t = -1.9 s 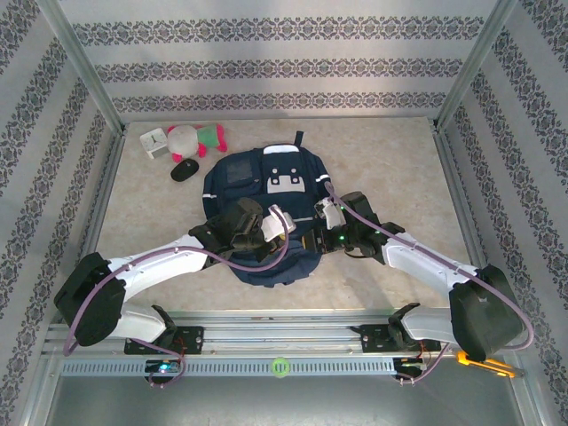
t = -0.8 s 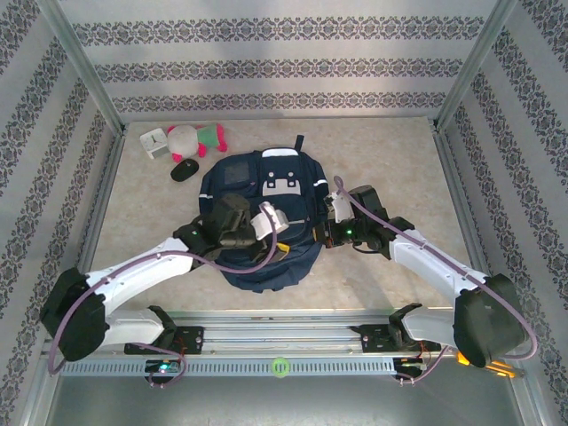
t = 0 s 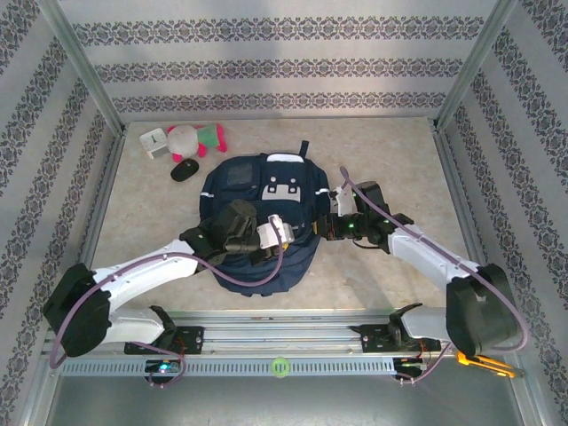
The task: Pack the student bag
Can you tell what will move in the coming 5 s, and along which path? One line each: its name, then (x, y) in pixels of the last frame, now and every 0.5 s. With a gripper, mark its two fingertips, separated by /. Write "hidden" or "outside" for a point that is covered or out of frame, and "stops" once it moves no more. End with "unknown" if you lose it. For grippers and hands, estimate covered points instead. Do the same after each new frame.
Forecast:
robot's left gripper: (286, 242)/(286, 243) (281, 247)/(281, 248) (266, 223)/(273, 248) (254, 230)/(257, 257) (257, 241)/(258, 248) (250, 237)/(250, 237) (253, 236)/(253, 236) (254, 236)/(254, 236) (253, 235)/(253, 235) (254, 233)/(254, 233) (247, 224)/(248, 224)
robot's right gripper: (316, 227)/(316, 227) (316, 215)/(316, 215) (324, 200)/(332, 201) (314, 234)/(322, 234) (312, 230)/(321, 229) (313, 226)/(323, 210) (305, 228)/(306, 212) (304, 229)/(303, 222) (305, 227)/(305, 226) (301, 230)/(301, 228) (298, 229)/(298, 229)

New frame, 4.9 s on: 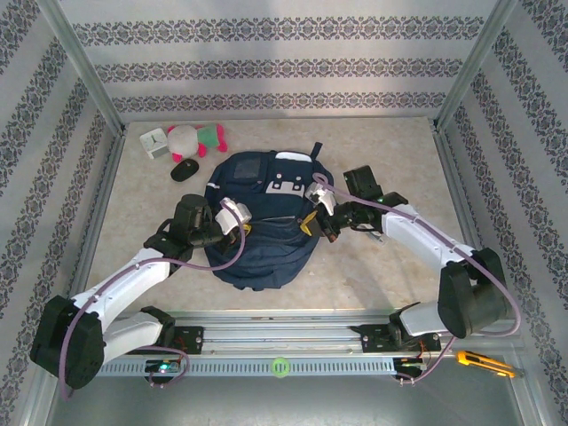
navy blue backpack: (268, 217) (268, 215) (267, 213) (268, 211) (268, 210) (271, 209) (273, 208) stops
robot's left gripper: (248, 225)/(248, 225) (251, 222)/(251, 222) (269, 223)/(274, 228) (235, 200)/(253, 207) (230, 232)/(240, 229) (239, 228)/(239, 228) (239, 221)/(239, 221) (238, 218)/(238, 218) (241, 216)/(241, 216) (238, 214)/(249, 210) (254, 223)/(266, 227)
robot's right gripper: (302, 228)/(302, 228) (283, 235)/(283, 235) (290, 221)/(290, 221) (298, 222)/(298, 222) (295, 229)/(295, 229) (284, 234)/(284, 234) (255, 243)/(255, 243) (257, 231)/(267, 225) (284, 235)/(287, 217) (287, 216)/(287, 216) (286, 214)/(286, 214)

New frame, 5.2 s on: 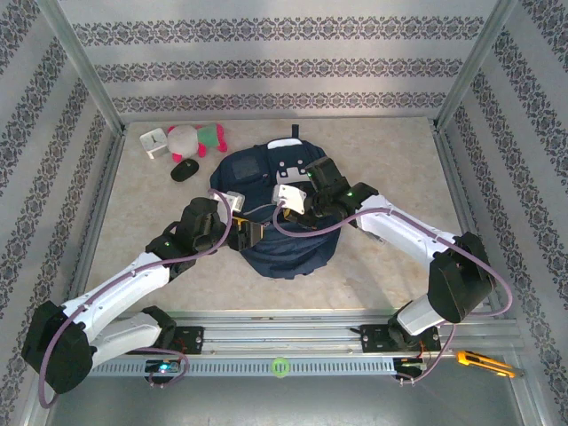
robot's left gripper: (249, 223)/(262, 228) (252, 232)/(262, 235) (267, 235)/(268, 236) (248, 228)/(248, 228) (223, 218)/(223, 218) (213, 203)/(229, 205) (239, 201)/(252, 218) (256, 207)/(256, 207) (252, 204)/(253, 205) (264, 186)/(274, 207) (279, 195)/(279, 196)
robot's right gripper: (285, 213)/(285, 213) (284, 211)/(284, 211) (285, 211)/(285, 211) (284, 209)/(284, 209) (288, 208)/(288, 207) (284, 211)/(284, 211) (274, 211)/(274, 211) (273, 209)/(273, 207) (297, 211)/(299, 205) (299, 207)/(299, 207) (299, 206)/(301, 200)

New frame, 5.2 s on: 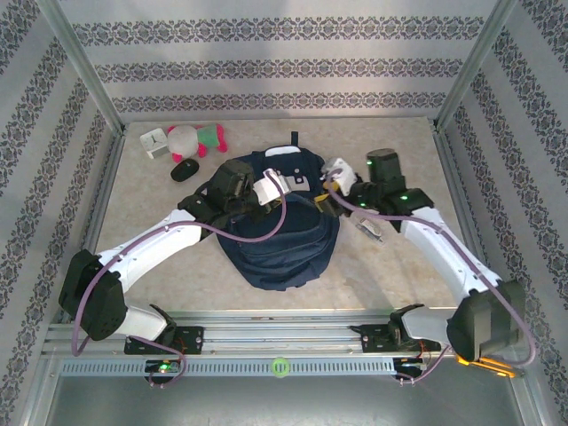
small white and silver stapler: (370, 230) (370, 230) (370, 230) (370, 230) (370, 227) (363, 202) (344, 202) hidden hidden hidden hidden
robot's left gripper: (278, 194)/(279, 196) (277, 193)/(278, 194) (278, 193)/(278, 194) (278, 193)/(279, 194) (278, 193)/(279, 195) (278, 193)/(278, 194) (276, 190)/(277, 191) (278, 192)/(279, 193) (278, 190)/(279, 191) (278, 192)/(279, 193) (243, 183)/(258, 203)
robot's right gripper: (316, 199)/(324, 187) (369, 212)/(385, 206) (363, 228)/(380, 223) (364, 232)/(382, 225) (364, 236)/(376, 229) (364, 212)/(373, 206) (317, 227)/(319, 214) (290, 222)/(288, 210) (290, 219)/(287, 200) (304, 219)/(307, 199) (303, 239)/(311, 218)

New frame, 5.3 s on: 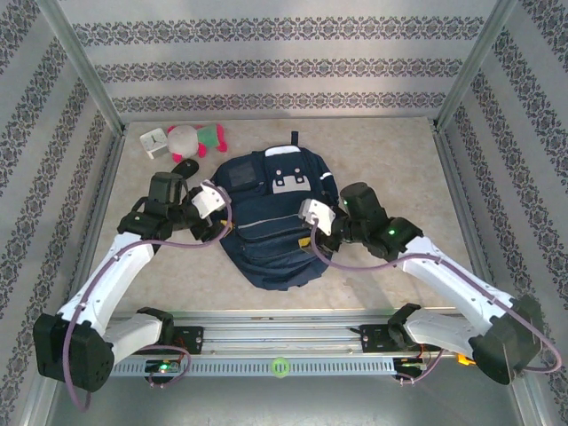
robot's left gripper: (216, 200)/(229, 223) (229, 220)/(234, 242) (236, 226)/(238, 239) (236, 233)/(237, 238) (235, 237)/(237, 244) (233, 226)/(239, 239) (240, 239)/(241, 240) (242, 244)/(242, 244) (242, 243)/(242, 243) (242, 243)/(242, 243) (243, 247)/(243, 247)
robot's right gripper: (301, 240)/(308, 218) (313, 213)/(328, 208) (317, 221)/(332, 221) (318, 225)/(333, 229) (317, 234)/(332, 240) (316, 236)/(331, 242) (314, 245)/(329, 252) (298, 249)/(309, 257) (287, 238)/(294, 249) (280, 243)/(286, 253) (274, 231)/(274, 232)

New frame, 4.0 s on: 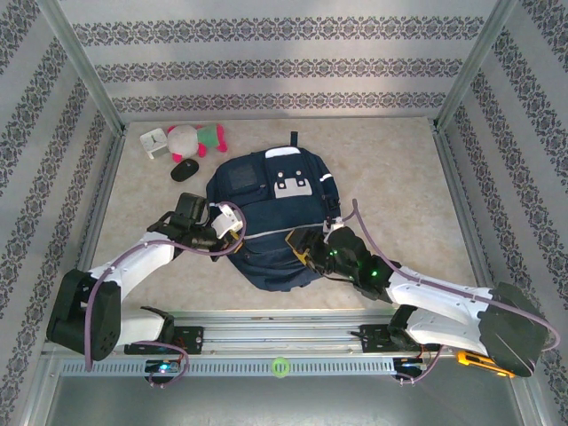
navy blue backpack: (275, 217) (274, 216) (273, 215) (271, 213) (278, 202) (282, 201) (282, 201) (282, 201) (282, 202) stops
robot's left gripper: (242, 243)/(242, 243) (242, 243)/(242, 243) (243, 247)/(243, 247) (256, 252)/(260, 260) (253, 218)/(260, 244) (273, 205)/(274, 230) (275, 208)/(273, 234) (273, 212)/(269, 227) (275, 224)/(275, 224) stops
robot's right gripper: (287, 238)/(294, 249) (280, 243)/(285, 252) (274, 231)/(274, 232) (280, 222)/(280, 222) (310, 208)/(311, 210) (324, 210)/(332, 216) (321, 230)/(332, 233) (323, 231)/(335, 233) (317, 244)/(329, 244) (290, 238)/(305, 235) (300, 234)/(300, 234)

